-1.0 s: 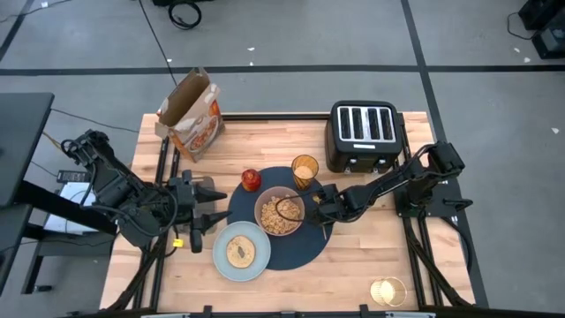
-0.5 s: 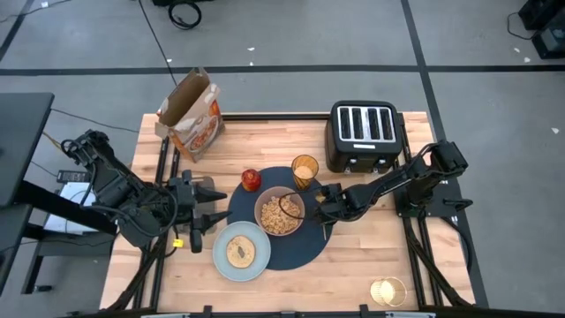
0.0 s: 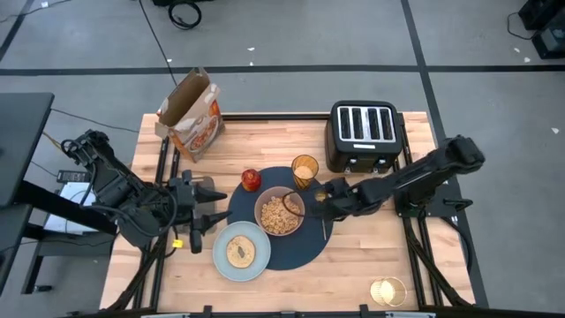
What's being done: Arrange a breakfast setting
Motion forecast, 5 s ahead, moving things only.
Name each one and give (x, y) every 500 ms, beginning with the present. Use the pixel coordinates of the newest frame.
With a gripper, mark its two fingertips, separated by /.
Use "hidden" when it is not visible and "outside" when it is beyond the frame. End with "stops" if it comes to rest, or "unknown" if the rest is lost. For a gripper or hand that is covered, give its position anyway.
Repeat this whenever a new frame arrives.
robot's left gripper: (229, 197)/(232, 213) (254, 211)/(252, 227) (279, 179)/(278, 183) (271, 163)/(271, 164) (251, 148)/(251, 150) (237, 157)/(237, 158) (216, 160)/(216, 161) (215, 166)/(215, 167) (219, 170)/(220, 171) stops
robot's right gripper: (322, 208)/(324, 208) (320, 207)/(320, 206) (341, 185)/(341, 183) (369, 187)/(368, 185) (387, 174)/(387, 173) (378, 183)/(377, 182) (373, 184)/(373, 183) (356, 185)/(356, 185) (352, 174)/(352, 173) (350, 178)/(350, 177) (350, 178)/(350, 177)

